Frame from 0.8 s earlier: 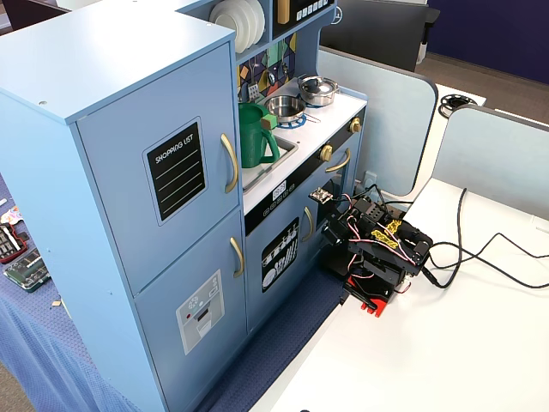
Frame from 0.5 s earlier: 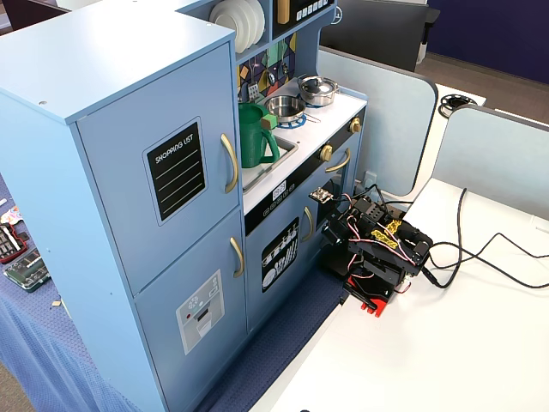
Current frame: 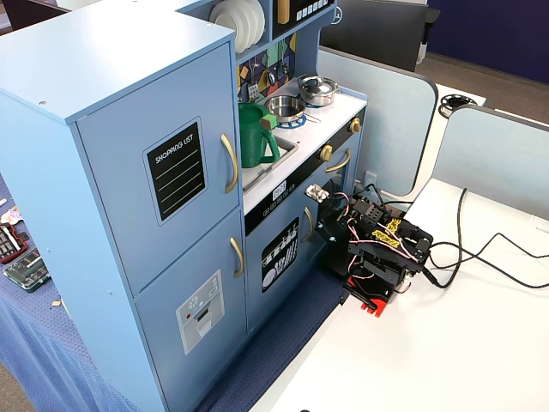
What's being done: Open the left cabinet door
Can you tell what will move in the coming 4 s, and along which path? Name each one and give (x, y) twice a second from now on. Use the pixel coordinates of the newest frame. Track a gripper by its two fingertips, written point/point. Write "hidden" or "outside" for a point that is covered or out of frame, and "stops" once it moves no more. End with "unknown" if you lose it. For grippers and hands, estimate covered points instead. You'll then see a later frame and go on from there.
blue cabinet door with shopping list: (169, 166) (169, 166) (171, 167) (183, 172) (189, 177) (192, 180) (204, 206) stops
gripper: (313, 235)/(313, 235) (254, 178)/(252, 185) (230, 166)/(230, 174) (255, 187)/(258, 196) (274, 169)/(274, 171) (266, 191)/(266, 191) (268, 250)/(269, 250) (258, 205)/(258, 205) (320, 234)/(320, 235)

